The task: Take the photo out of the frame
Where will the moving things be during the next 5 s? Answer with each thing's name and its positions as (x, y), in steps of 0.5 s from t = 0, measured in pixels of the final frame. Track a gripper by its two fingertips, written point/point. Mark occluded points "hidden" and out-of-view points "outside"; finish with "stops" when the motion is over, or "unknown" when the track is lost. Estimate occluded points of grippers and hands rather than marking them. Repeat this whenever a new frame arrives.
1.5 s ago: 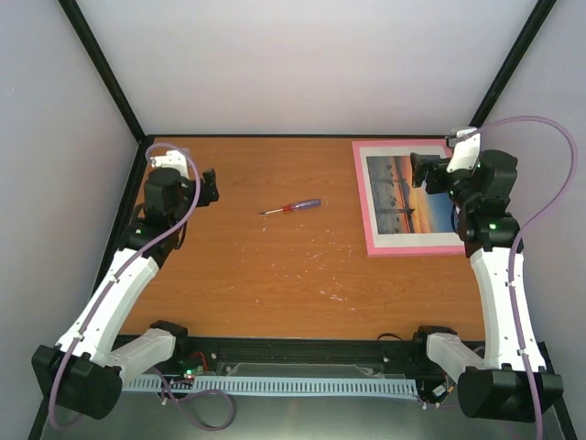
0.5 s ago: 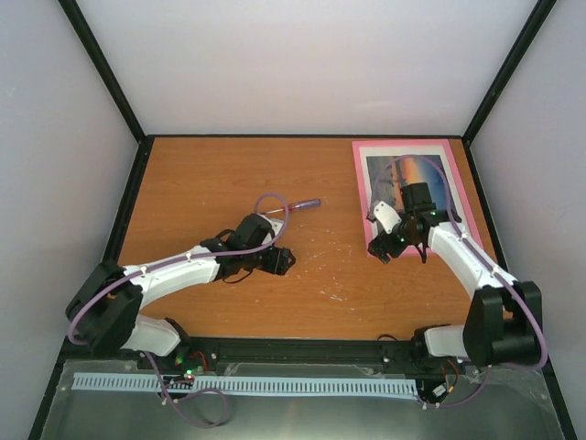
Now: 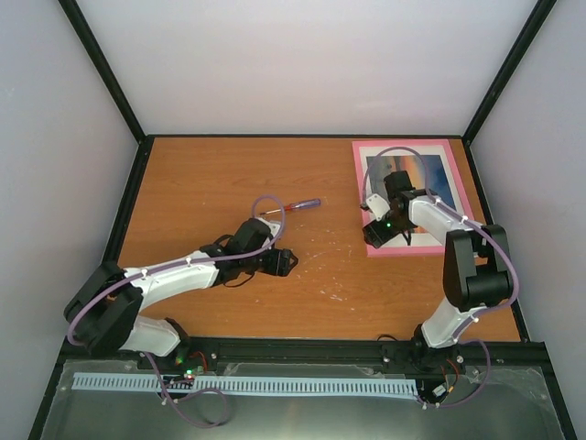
pink picture frame: (412, 196) (412, 196) (412, 196) (412, 196) (412, 196) (412, 197) (406, 211) (391, 221) (385, 227) (386, 230) (389, 230)
robot's left gripper: (277, 257)/(297, 261) (276, 256)/(296, 260) (281, 256)/(297, 259) (281, 247)/(297, 253) (278, 245)/(295, 252) (280, 245)/(296, 254) (301, 262)/(316, 283) (314, 267)/(319, 293) (334, 267)/(331, 291) (342, 265)/(339, 277) (345, 265)/(343, 271)
robot's right gripper: (366, 242)/(383, 229) (360, 240)/(374, 230) (389, 245)/(396, 231) (393, 254)/(395, 240) (392, 255)/(393, 242) (386, 257)/(386, 248) (373, 268)/(372, 262) (354, 277)/(353, 271) (348, 281)/(348, 275) (349, 283)/(349, 277) (357, 283)/(358, 258)

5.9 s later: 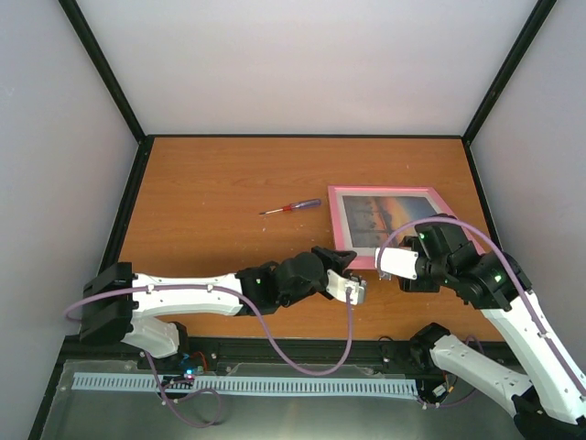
pink picture frame: (397, 225) (400, 225) (407, 233) (414, 244) (412, 248) (411, 252) (408, 217) (403, 202) (401, 209) (393, 210) (387, 224)
robot's left gripper: (355, 254)/(355, 261) (358, 250)/(357, 258) (335, 224)/(348, 258) (326, 222)/(337, 252) (343, 242)/(347, 269) (352, 244)/(353, 256) (352, 217)/(353, 226) (347, 196)/(349, 202) (344, 192)/(346, 196) (341, 189)/(343, 189) (338, 201)/(340, 200)
robot's right gripper: (401, 274)/(403, 246) (406, 263)/(406, 252) (416, 259)/(416, 249) (426, 264)/(427, 254) (425, 266)/(425, 256) (425, 269)/(425, 260) (427, 238)/(448, 199) (411, 230)/(431, 192) (388, 235)/(403, 203) (378, 207)/(398, 185) (385, 216)/(408, 205)

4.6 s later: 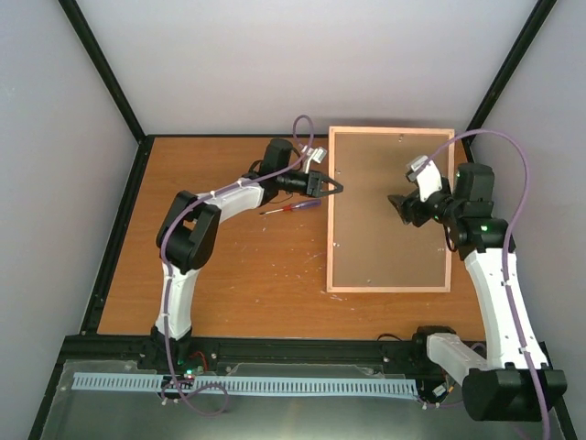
pink picture frame: (391, 210) (386, 229) (381, 235) (379, 235) (378, 235) (379, 235) stops
robot's left gripper: (340, 191)/(342, 191) (336, 207)/(339, 205) (333, 214)/(336, 211) (329, 216)/(335, 212) (326, 214)/(337, 211) (326, 211)/(339, 210) (300, 200)/(325, 204) (268, 186)/(297, 197) (257, 185)/(278, 190) (288, 209)/(303, 221) (289, 193)/(304, 205)
robot's right gripper: (389, 197)/(412, 181) (385, 214)/(408, 203) (383, 215)/(405, 203) (383, 215)/(405, 202) (382, 216)/(403, 203) (381, 216)/(402, 203) (380, 218)/(401, 204) (377, 221)/(398, 205) (376, 225)/(396, 207) (371, 230)/(389, 212) (370, 233)/(387, 215)

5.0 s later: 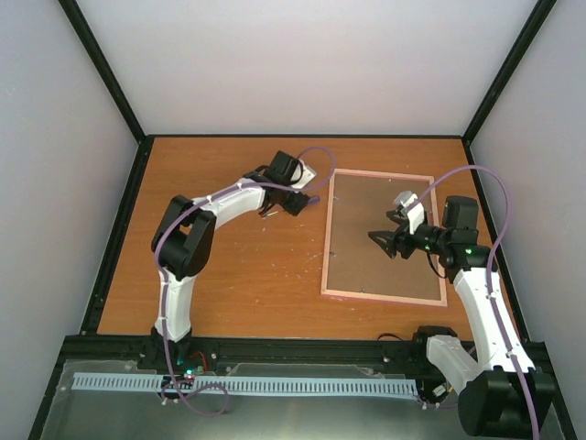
screwdriver with purple and red handle: (293, 206) (293, 206) (295, 211) (297, 221) (304, 233) (307, 240) (311, 241) (312, 240) (313, 241) (351, 220) (399, 209)
robot's left gripper: (290, 192)/(304, 205) (290, 200)/(302, 211) (291, 210)/(297, 215) (289, 216)/(294, 219) (302, 233)/(306, 237) (306, 242)/(309, 247) (311, 243)/(314, 247) (312, 240)/(316, 245) (312, 242)/(316, 246) (306, 234)/(317, 241) (314, 242)/(329, 245)
robot's right gripper: (370, 234)/(386, 215) (370, 234)/(387, 215) (370, 234)/(387, 215) (369, 234)/(386, 216) (353, 236)/(360, 222) (330, 240)/(333, 231) (325, 242)/(327, 234) (321, 238)/(323, 233) (320, 236)/(321, 233) (353, 217)/(356, 215) (404, 209)/(409, 208)

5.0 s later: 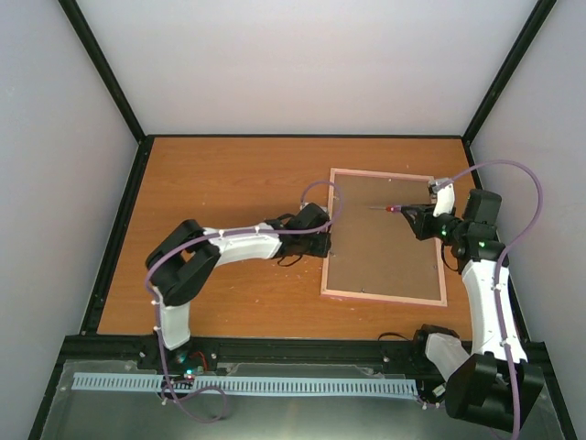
pink picture frame: (383, 235) (382, 235) (367, 238) (341, 240) (341, 240) (341, 240) (341, 240) (339, 240) (335, 244) stops
screwdriver with purple and red handle: (399, 209) (397, 212) (393, 213) (387, 216) (385, 219) (382, 221) (356, 233) (342, 240) (310, 247) (302, 244) (299, 241)
robot's left gripper: (314, 242)/(329, 245) (319, 226)/(329, 227) (309, 227)/(314, 227) (278, 229)/(292, 231) (256, 219)/(288, 226) (245, 244)/(271, 246) (267, 272)/(281, 273) (272, 271)/(276, 271) (268, 275)/(272, 275) stops
robot's right gripper: (404, 209)/(409, 207) (401, 211)/(406, 210) (399, 212)/(404, 210) (395, 215)/(399, 213) (392, 217)/(397, 216) (391, 219)/(395, 217) (363, 229)/(366, 226) (352, 236)/(356, 232) (313, 244)/(316, 239) (303, 237)/(305, 233) (300, 237)/(303, 233)

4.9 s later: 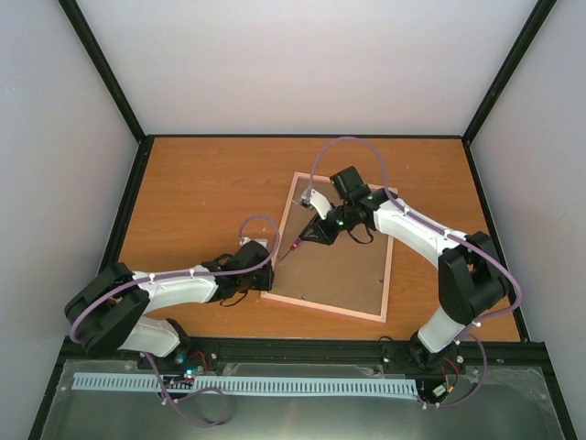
screwdriver with purple and red handle: (299, 241) (298, 239) (297, 236) (319, 226) (334, 246) (330, 267) (326, 273) (325, 277) (323, 277) (320, 277) (319, 272)
robot's right gripper: (300, 237)/(303, 233) (299, 235)/(302, 231) (297, 234)/(301, 230) (316, 224)/(320, 220) (337, 245)/(341, 240) (332, 264)/(334, 258) (329, 269)/(331, 263) (328, 274)/(329, 268) (324, 274)/(325, 268) (322, 273)/(323, 267) (322, 266)/(324, 261)

